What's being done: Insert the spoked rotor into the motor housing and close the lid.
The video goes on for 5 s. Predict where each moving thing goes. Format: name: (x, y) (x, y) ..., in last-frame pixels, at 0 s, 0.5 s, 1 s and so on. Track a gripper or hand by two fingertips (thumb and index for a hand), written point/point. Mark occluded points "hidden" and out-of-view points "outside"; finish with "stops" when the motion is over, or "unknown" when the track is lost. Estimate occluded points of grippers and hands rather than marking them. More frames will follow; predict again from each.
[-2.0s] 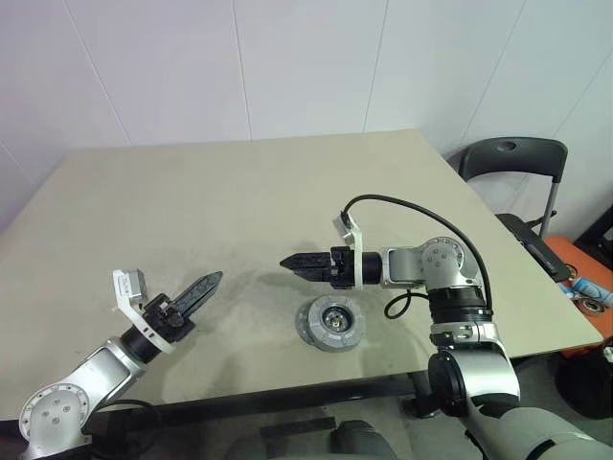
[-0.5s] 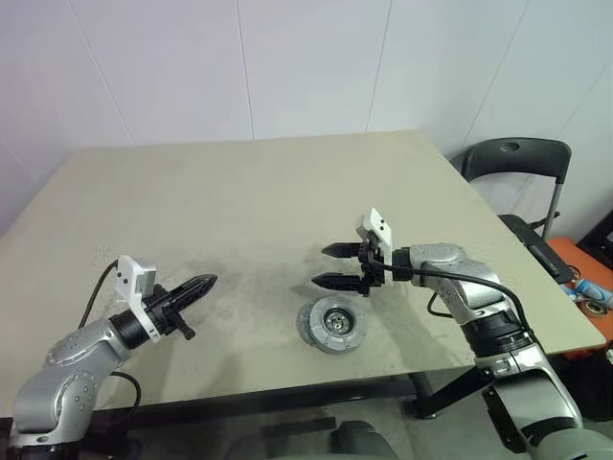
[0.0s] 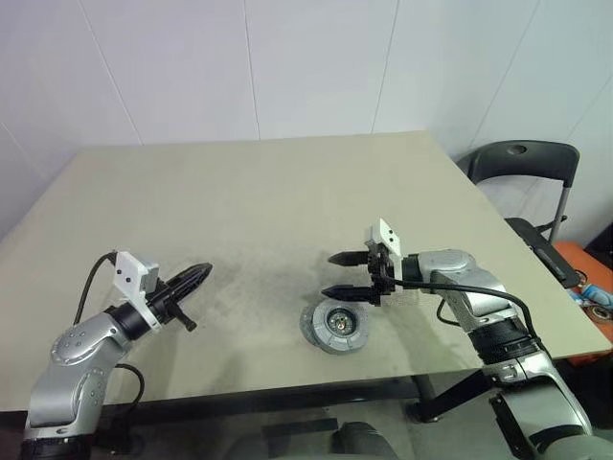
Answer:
right gripper: (321, 291)/(328, 260) (327, 297)/(334, 265) (328, 293)/(336, 263) (329, 285)/(339, 258) (334, 280)/(344, 253) stops

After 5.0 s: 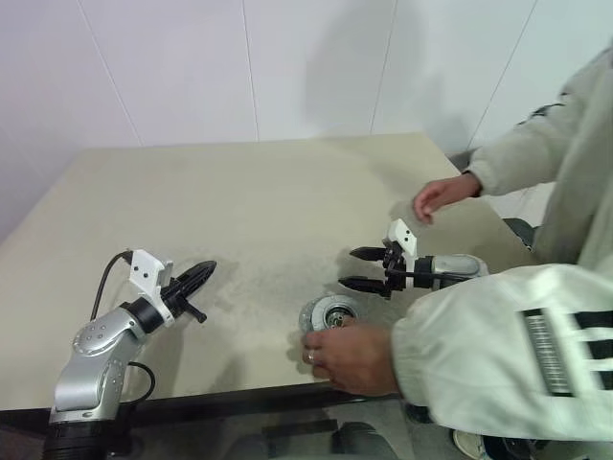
round grey metal motor housing: (334, 324) (330, 321) (299, 299) (304, 286) (303, 286) (299, 288) stops
left gripper: (213, 261)/(216, 264) (213, 262)/(216, 264) (213, 262)/(216, 264) (213, 262)/(217, 264) (215, 262)/(219, 265) (216, 264)/(219, 266) (216, 264)/(220, 267) (216, 266)/(220, 269) (222, 271)/(226, 274) stops
right gripper: (337, 281)/(349, 253) (338, 282)/(351, 255) (339, 283)/(351, 255) (340, 285)/(351, 257) (341, 286)/(351, 258) (341, 286)/(352, 258) (329, 286)/(339, 257) (295, 285)/(306, 254) (294, 294)/(306, 264) (288, 295)/(300, 266) (285, 290)/(296, 266)
hand on the left: (344, 319)/(306, 337) (316, 310)/(292, 318) (284, 277)/(252, 269) (331, 274)/(312, 258) (359, 245)/(336, 255) outside outside outside outside outside outside
hand on the right: (425, 211)/(422, 220) (364, 226)/(361, 234) (337, 241)/(331, 244) (336, 249)/(321, 254) (329, 282)/(284, 286) (357, 266)/(325, 254) (442, 179)/(436, 183) outside outside outside outside

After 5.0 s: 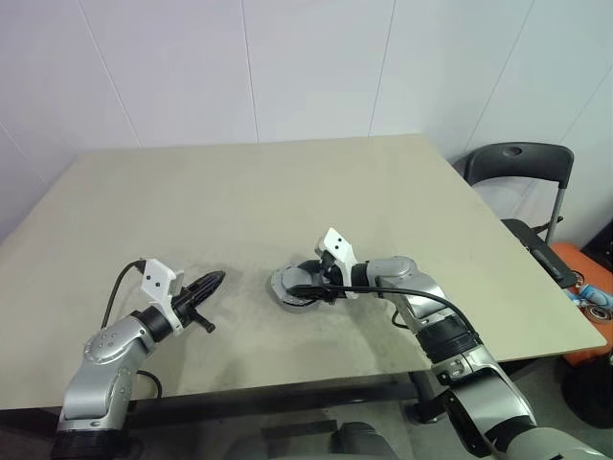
left gripper: (221, 270)/(225, 273) (222, 269)/(226, 272) (222, 269)/(226, 272) (224, 269)/(228, 272) (225, 269)/(229, 272) (225, 266)/(229, 269) (241, 262)/(245, 264) (276, 267)/(280, 270) (284, 269)/(288, 273) stops
right gripper: (285, 290)/(296, 266) (289, 292)/(299, 267) (288, 293)/(298, 267) (288, 294)/(298, 268) (286, 294)/(297, 270) (285, 295)/(296, 269) (285, 295)/(296, 269) (285, 295)/(296, 269) (285, 295)/(296, 269) (296, 284)/(310, 261) (310, 269)/(328, 251)

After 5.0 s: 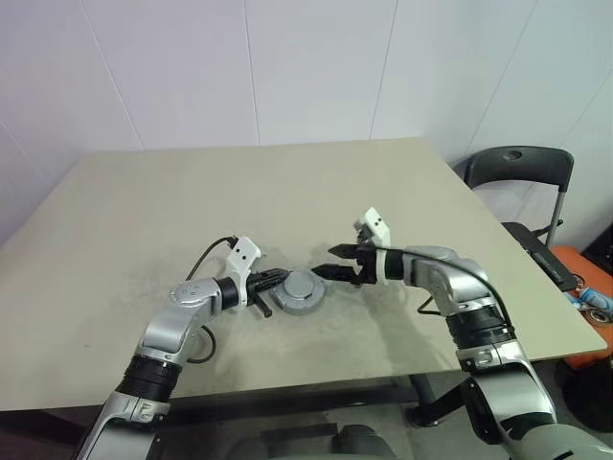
round grey metal motor housing: (299, 290) (300, 290) (294, 291) (291, 292) (286, 292) (283, 283) (279, 274) (278, 263) (271, 258) (265, 252) (260, 256)
left gripper: (287, 269)/(291, 273) (287, 269)/(291, 273) (282, 270)/(286, 274) (279, 270)/(283, 274) (277, 268)/(282, 273) (257, 269)/(259, 274) (238, 269)/(237, 275) (225, 267)/(223, 274) (232, 267)/(234, 276) (239, 267)/(245, 279) (241, 261)/(242, 282)
right gripper: (310, 269)/(328, 251) (318, 277)/(334, 288) (311, 273)/(322, 294) (304, 277)/(314, 296) (300, 287)/(308, 300) (298, 278)/(306, 289) (297, 268)/(304, 279) (298, 256)/(305, 266) (294, 251)/(301, 261) (290, 245)/(298, 256) (285, 249)/(294, 260)

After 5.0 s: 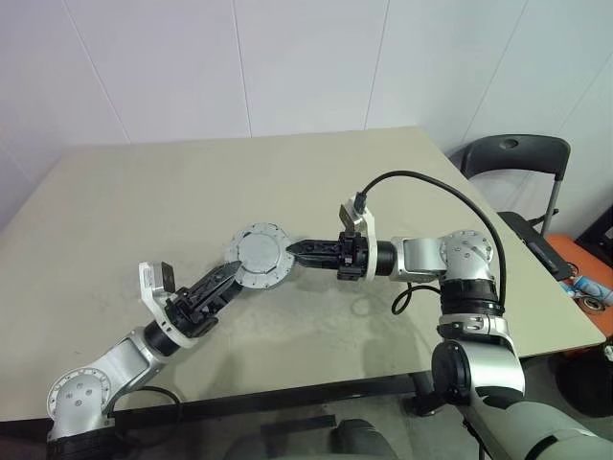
round grey metal motor housing: (260, 256) (254, 261) (254, 262) (254, 264) (254, 269) (209, 263) (165, 256) (150, 263) (156, 275) (163, 280) (168, 278)
left gripper: (241, 261)/(242, 282) (249, 256)/(243, 275) (251, 256)/(244, 274) (251, 259)/(244, 276) (250, 263)/(243, 279) (205, 254)/(202, 271) (160, 246)/(161, 262) (147, 249)/(148, 265) (151, 259)/(153, 274) (153, 273)/(159, 285) (172, 271)/(203, 270)
right gripper: (285, 249)/(294, 260) (281, 253)/(289, 264) (280, 253)/(288, 264) (280, 256)/(289, 266) (275, 258)/(285, 274) (282, 270)/(292, 264) (290, 283)/(299, 254) (291, 287)/(300, 253) (290, 288)/(299, 254) (291, 289)/(300, 255) (296, 287)/(306, 252)

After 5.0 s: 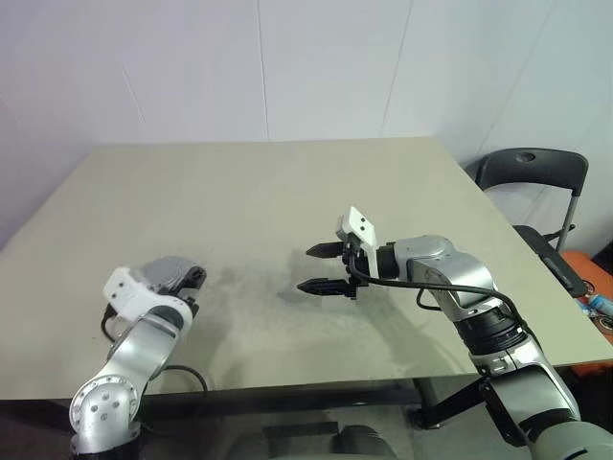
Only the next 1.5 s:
left gripper: (172, 271)/(203, 270) (202, 236)/(241, 252) (205, 238)/(239, 259) (207, 244)/(239, 265)
right gripper: (296, 287)/(306, 252) (331, 278)/(343, 249) stops

